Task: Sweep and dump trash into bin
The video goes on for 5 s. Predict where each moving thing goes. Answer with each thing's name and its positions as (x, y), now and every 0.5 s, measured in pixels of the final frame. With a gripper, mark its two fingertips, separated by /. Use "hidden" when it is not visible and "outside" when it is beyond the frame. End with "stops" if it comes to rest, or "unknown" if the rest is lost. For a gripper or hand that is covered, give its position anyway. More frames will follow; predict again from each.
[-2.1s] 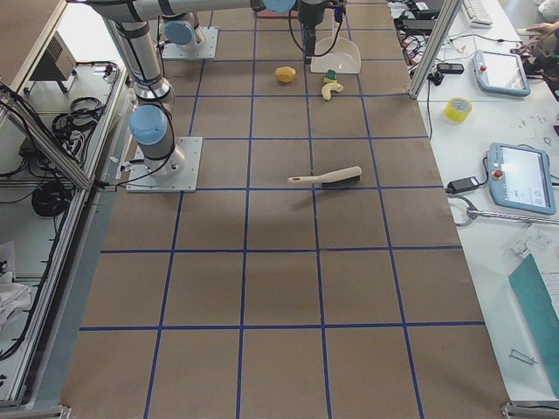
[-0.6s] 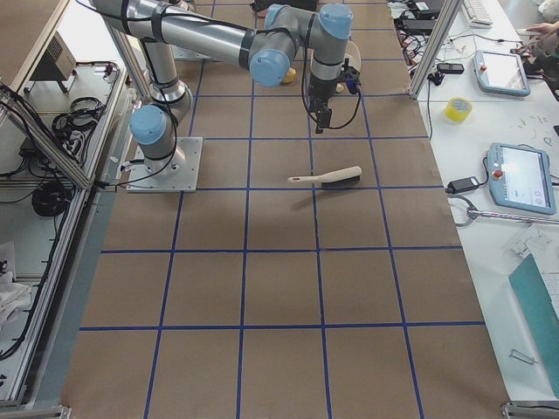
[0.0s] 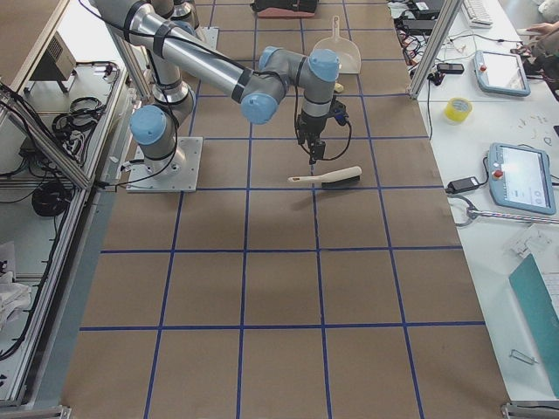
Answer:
beige hand brush with black bristles: (330, 178) (330, 178) (330, 178) (330, 178) (330, 178) (333, 174) (337, 168) (342, 158) (340, 122) (333, 108) (326, 102)
robot's left gripper: (299, 1)/(295, 12) (316, 8)/(308, 18) (331, 13)/(315, 18) (335, 23)/(317, 27) (341, 26)/(323, 28) (341, 28)/(323, 30) (341, 30)/(324, 32) (339, 32)/(327, 34) stops
robot's right gripper: (302, 145)/(312, 163) (296, 159)/(305, 177) (296, 170)/(304, 187) (300, 171)/(307, 186) (300, 173)/(306, 186) (302, 178)/(305, 184) (305, 177)/(307, 182) (312, 152)/(313, 158) (309, 114)/(309, 119) (301, 86)/(301, 91) (291, 83)/(290, 88)

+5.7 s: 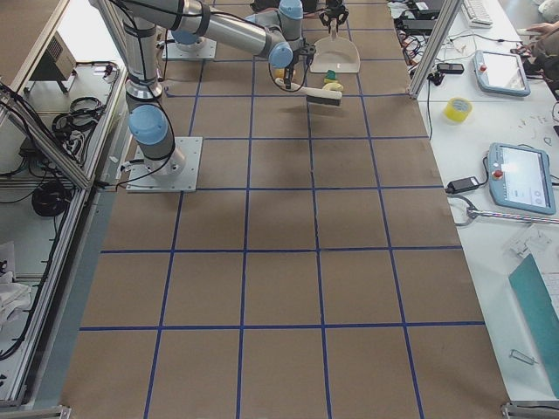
beige hand brush with black bristles: (316, 94) (318, 89) (320, 84) (322, 77) (322, 70) (322, 62) (321, 57) (318, 52) (323, 58) (330, 65) (337, 73)
green and yellow sponge: (330, 76) (333, 75) (336, 74) (339, 71) (343, 66) (347, 61) stops
pale curved bread piece: (332, 89) (338, 87) (343, 85) (346, 82) (346, 77) (347, 73) (346, 71) (345, 70) stops
robot's right gripper: (289, 84)/(288, 88) (292, 82)/(291, 86) (293, 78)/(292, 82) (297, 66)/(296, 70) (298, 62)/(297, 66) (298, 51)/(297, 55) (295, 46)/(293, 50) (293, 39)/(291, 43) (297, 48)/(297, 52) (308, 64)/(308, 68) (309, 68)/(310, 72)

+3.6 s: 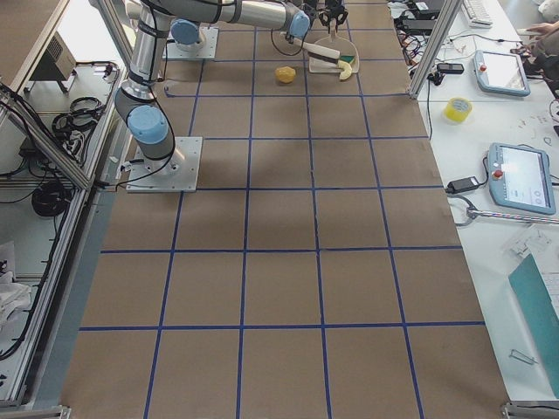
beige hand brush with black bristles: (318, 51) (325, 59) (331, 66) (338, 74) (334, 67) (329, 59) (324, 59) (311, 64) (294, 70) (278, 77) (274, 70)
beige dustpan: (335, 52) (335, 52) (335, 52) (335, 52) (335, 52) (335, 52) (333, 51) (321, 51) (302, 52) (284, 52) (282, 53)
green and yellow sponge: (347, 60) (347, 60) (347, 60) (347, 60) (345, 56) (343, 52) (342, 51) (329, 51) (311, 52) (293, 52) (291, 52)
pale curved bread piece: (345, 70) (345, 69) (344, 68) (344, 66) hidden hidden (330, 54) (319, 55) (301, 56) (283, 57) hidden
robot's left gripper: (335, 33)/(328, 33) (335, 33)/(328, 34) (335, 33)/(328, 34) (335, 33)/(328, 34) (335, 33)/(328, 34) (335, 33)/(328, 34) (335, 32)/(329, 32) (323, 25)/(317, 26) (296, 25)/(289, 25) (287, 30)/(280, 30) (286, 31)/(280, 31)
robot's right gripper: (292, 39)/(291, 43) (300, 51)/(299, 55) (308, 66)/(309, 70) (310, 68)/(310, 72) (309, 61)/(309, 66) (302, 50)/(301, 54) (299, 46)/(298, 51) (273, 56)/(272, 60) (251, 68)/(250, 72) (249, 69)/(248, 73) (248, 65)/(248, 69)

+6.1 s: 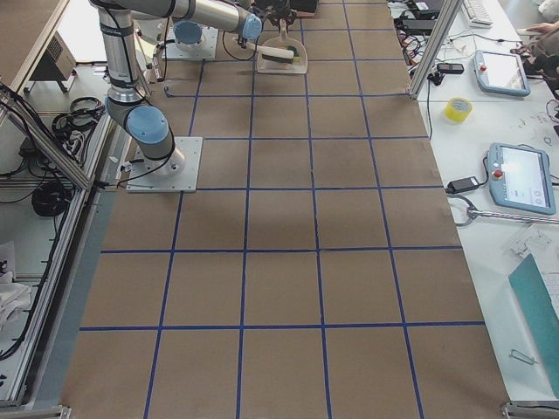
beige hand brush with black bristles: (271, 53) (276, 56) (294, 76) (312, 97) (323, 117) (333, 137) (340, 155) (339, 167) (337, 178) (329, 176) (328, 176)
beige dustpan: (282, 53) (282, 53) (283, 53) (285, 49) (293, 32) (301, 15) (307, 1) hidden hidden hidden hidden
yellow-orange lump: hidden hidden hidden (290, 56) (296, 37) (301, 18) (306, 3) hidden hidden hidden hidden
pale curved bread piece: hidden (283, 52) hidden hidden hidden hidden (298, 2) hidden hidden hidden hidden
robot's left gripper: (286, 33)/(280, 33) (286, 33)/(280, 34) (286, 33)/(280, 34) (287, 33)/(281, 33) (292, 32)/(286, 33) (300, 12)/(294, 13) outside outside outside outside outside
robot's right gripper: (245, 43)/(244, 48) (248, 47)/(247, 51) (270, 65)/(270, 70) (279, 83)/(278, 87) (291, 102)/(291, 106) (306, 134)/(307, 139) (310, 157)/(310, 163) (307, 168)/(307, 173) (306, 169)/(307, 175) (305, 165)/(305, 178) (308, 162)/(309, 179)

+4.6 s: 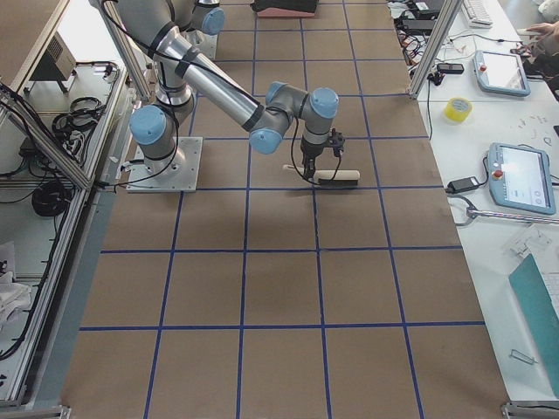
robot's left gripper: outside outside outside outside outside outside outside outside outside outside (330, 3)/(324, 4)
robot's right gripper: (305, 165)/(306, 178) (309, 161)/(310, 179) (313, 130)/(315, 150) (313, 70)/(313, 86) (307, 50)/(305, 66) stops

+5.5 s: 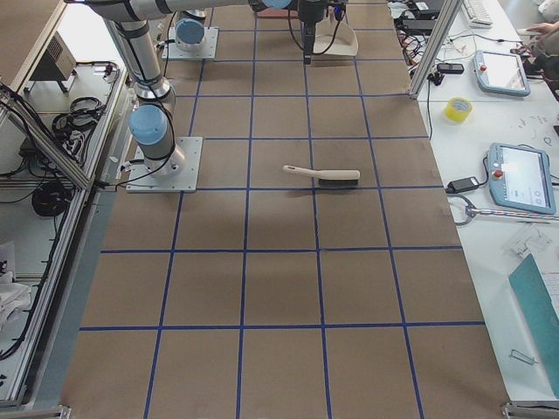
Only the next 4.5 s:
beige dustpan: (333, 38) (334, 42) (335, 47) stops
robot's left gripper: (333, 18)/(326, 18) (334, 27)/(328, 27) (335, 28)/(328, 28) (334, 30)/(328, 30) (336, 29)/(327, 30) (331, 12)/(318, 13) outside outside outside outside

